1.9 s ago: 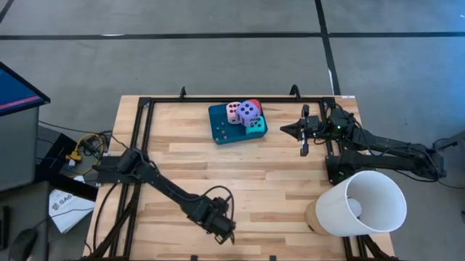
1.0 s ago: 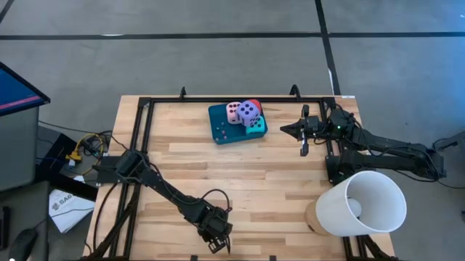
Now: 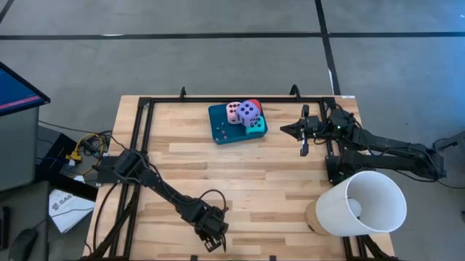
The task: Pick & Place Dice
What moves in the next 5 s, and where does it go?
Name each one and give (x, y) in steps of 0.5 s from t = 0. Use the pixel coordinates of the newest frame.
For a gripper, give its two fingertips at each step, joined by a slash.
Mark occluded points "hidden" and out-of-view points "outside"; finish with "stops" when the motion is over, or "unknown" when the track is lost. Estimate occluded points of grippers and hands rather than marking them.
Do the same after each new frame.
robot's left gripper: (207, 236)/(207, 236) (209, 225)/(209, 225) (210, 222)/(210, 222) (214, 214)/(214, 214) (221, 204)/(221, 204) (242, 189)/(242, 189) (231, 207)/(231, 207) (226, 220)/(226, 220) (223, 227)/(223, 227) stops

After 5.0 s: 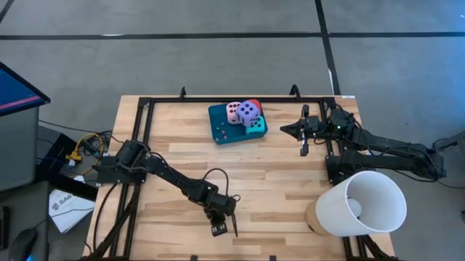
robot's left gripper: (222, 224)/(222, 224) (225, 217)/(225, 217) (223, 211)/(223, 211) (230, 184)/(230, 184) (223, 174)/(223, 174) (215, 180)/(215, 180) (212, 177)/(213, 178) (210, 173)/(215, 182) (212, 174)/(216, 185) (215, 174)/(219, 185) (219, 174)/(223, 185)

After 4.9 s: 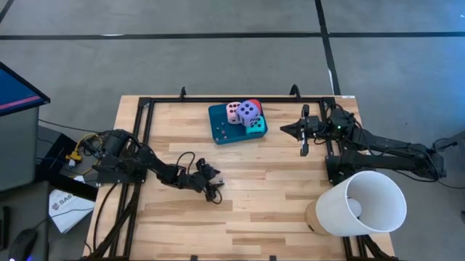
small gray die: (221, 180) (221, 179) (221, 179) (221, 178) (223, 174) (223, 159) (222, 136) (224, 131) stops
robot's left gripper: (220, 173)/(223, 184) (219, 175)/(222, 184) (220, 177)/(221, 181) (220, 178)/(221, 180) (222, 178)/(223, 180) (226, 155)/(227, 157) (222, 132)/(223, 133) (221, 126)/(223, 129) (219, 123)/(223, 128) (220, 124)/(223, 128) (225, 133)/(225, 133)

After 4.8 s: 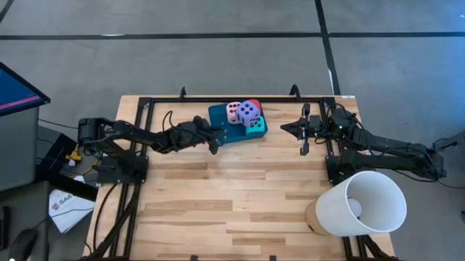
robot's left gripper: (223, 128)/(223, 129) (228, 147)/(228, 147) (218, 145)/(218, 146) (203, 142)/(203, 142) (191, 140)/(191, 140) (188, 138)/(188, 138) (187, 138)/(187, 138) (181, 138)/(181, 138) (171, 138)/(171, 138) (176, 141)/(176, 141) (182, 149)/(182, 149)

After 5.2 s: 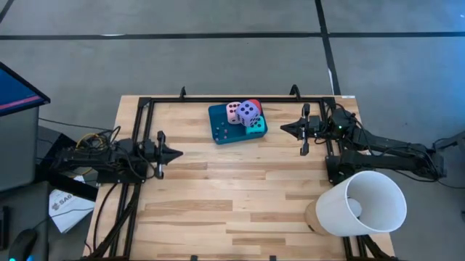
robot's right gripper: (281, 127)/(281, 127) (282, 127)/(282, 127) (292, 129)/(292, 129) (304, 134)/(304, 134) (306, 136)/(306, 136) (296, 139)/(296, 139) (293, 142)/(293, 142) stops

